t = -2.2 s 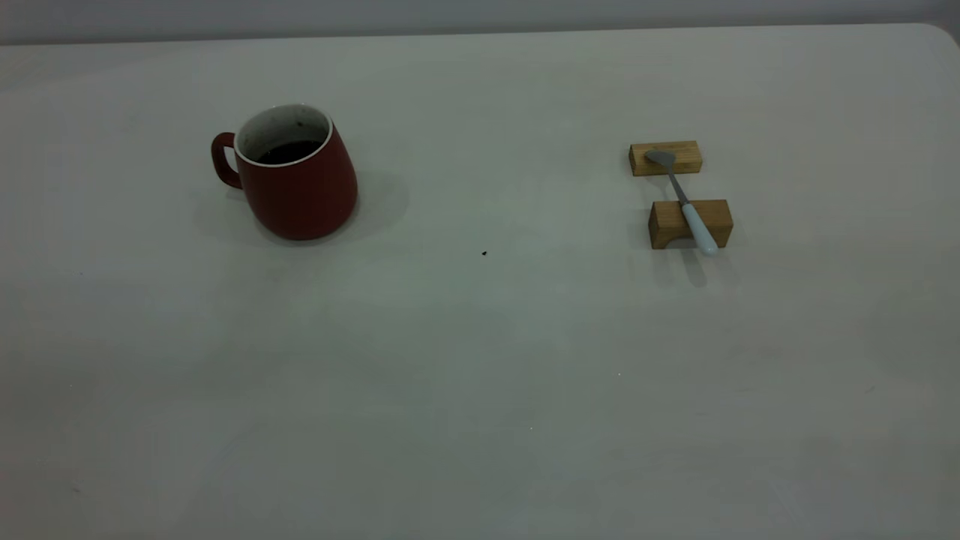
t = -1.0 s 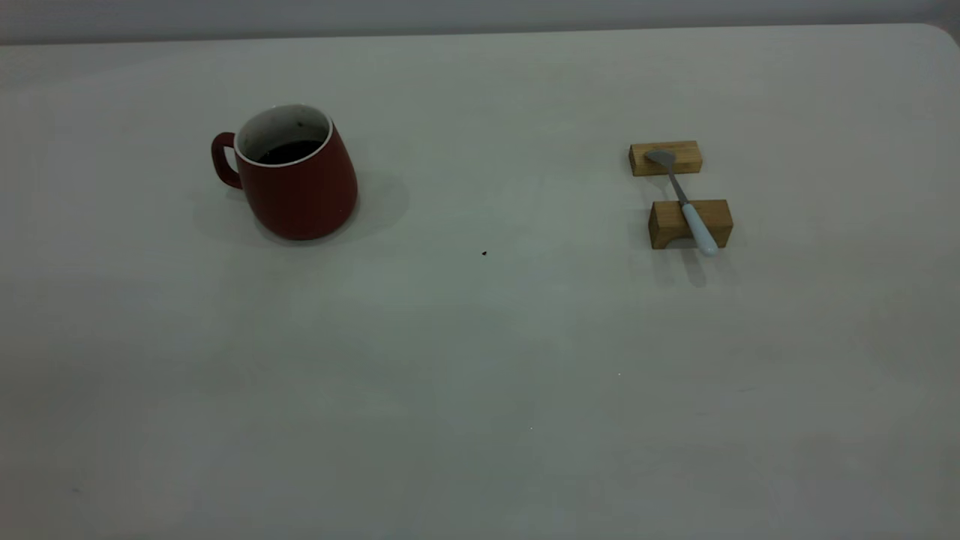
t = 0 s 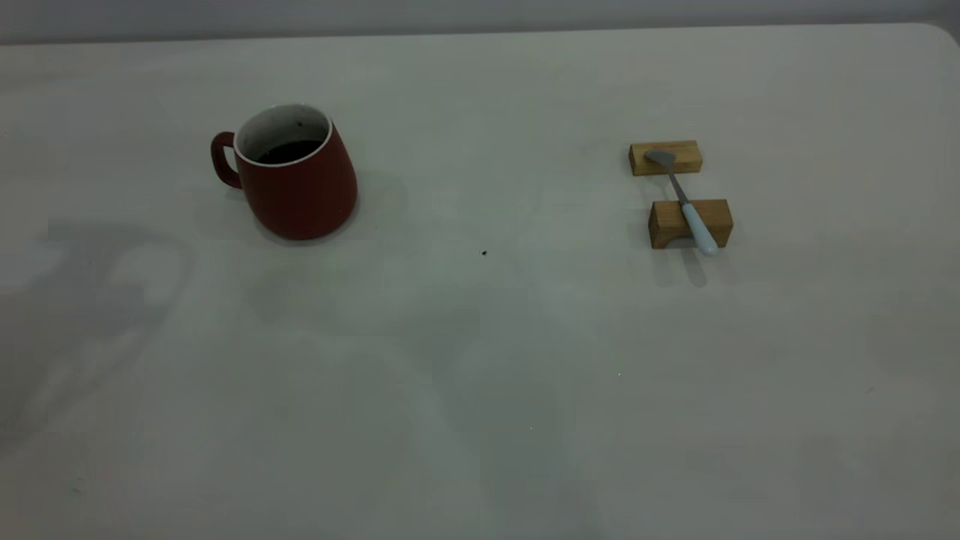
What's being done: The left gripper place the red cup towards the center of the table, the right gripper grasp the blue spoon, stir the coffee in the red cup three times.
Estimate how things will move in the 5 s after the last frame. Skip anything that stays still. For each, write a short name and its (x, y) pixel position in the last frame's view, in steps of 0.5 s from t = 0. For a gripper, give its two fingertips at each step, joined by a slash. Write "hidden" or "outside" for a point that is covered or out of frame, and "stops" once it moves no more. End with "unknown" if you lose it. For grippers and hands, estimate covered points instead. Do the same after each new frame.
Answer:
red cup: (291, 171) (291, 171) (291, 171) (309, 170) (376, 167) (448, 168) (461, 171) stops
robot's left gripper: outside (93, 88)/(115, 118) (177, 103)/(165, 141) (248, 132)/(231, 172) (349, 137)/(337, 178) (418, 138)/(406, 182) outside/(372, 12) outside outside outside outside

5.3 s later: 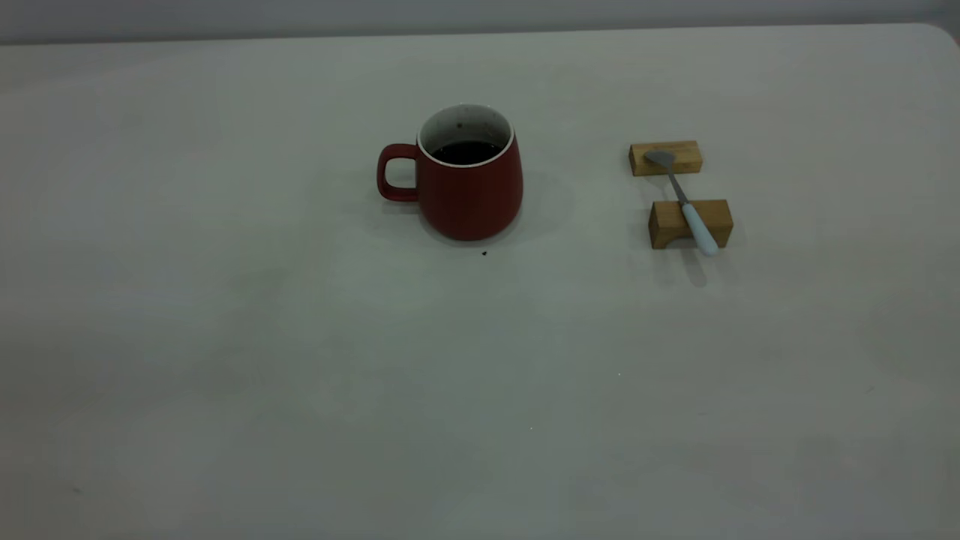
blue-handled spoon: (684, 202) (684, 202) (684, 202) (684, 202) (684, 202) (684, 202) (684, 202) (684, 202) (686, 202) (690, 200) (530, 117)
robot's right gripper: outside outside outside outside (823, 55)/(895, 78) (715, 171)/(781, 179) (694, 214)/(754, 207) (666, 237)/(724, 235) (662, 260)/(717, 258) (686, 256)/(701, 256) (533, 131)/(547, 142)

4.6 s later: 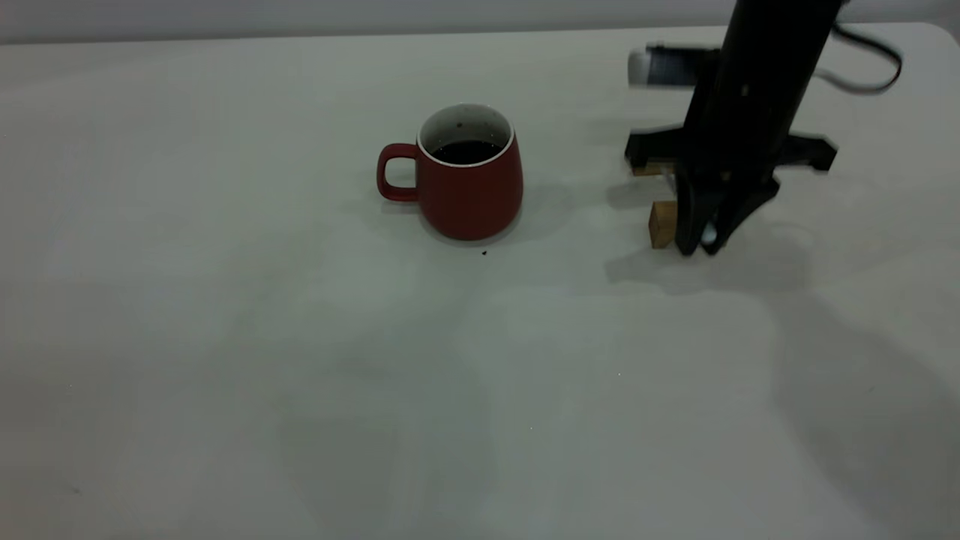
blue-handled spoon: (690, 199) (508, 106) (456, 24) (446, 64) (475, 98) (475, 100) (475, 102) (475, 105) (461, 111) (446, 118) (437, 136)
robot's right gripper: (688, 247)/(703, 247) (501, 112)/(515, 126) outside/(402, 8) outside (442, 48)/(441, 59) (407, 47)/(406, 58) (406, 57)/(404, 69) (452, 55)/(450, 66) (409, 35)/(408, 47) (393, 83)/(392, 95) (397, 65)/(396, 81)

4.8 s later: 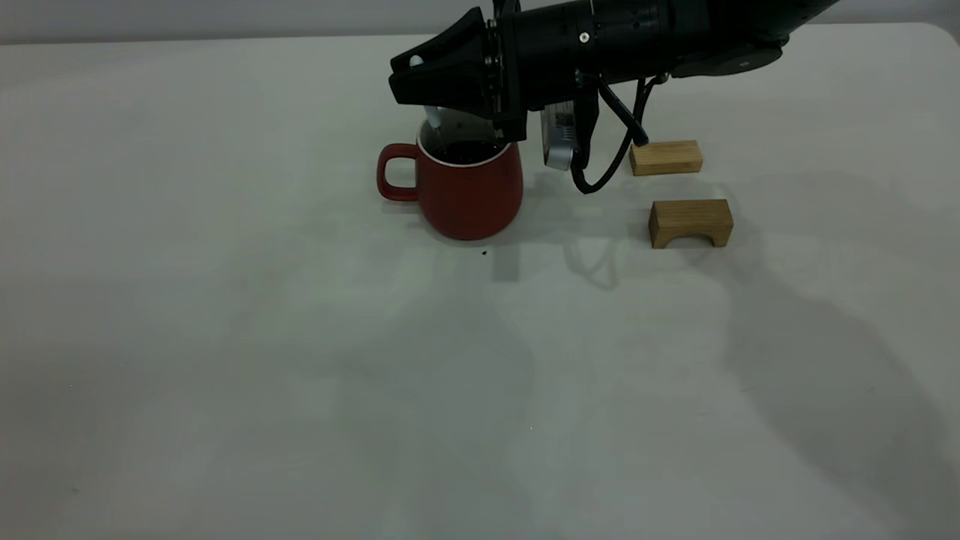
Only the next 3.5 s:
blue-handled spoon: (437, 121) (440, 155) (466, 170) stops
robot's right gripper: (399, 74)/(398, 86) (416, 83)/(433, 137) (587, 124)/(649, 146) outside outside outside outside outside

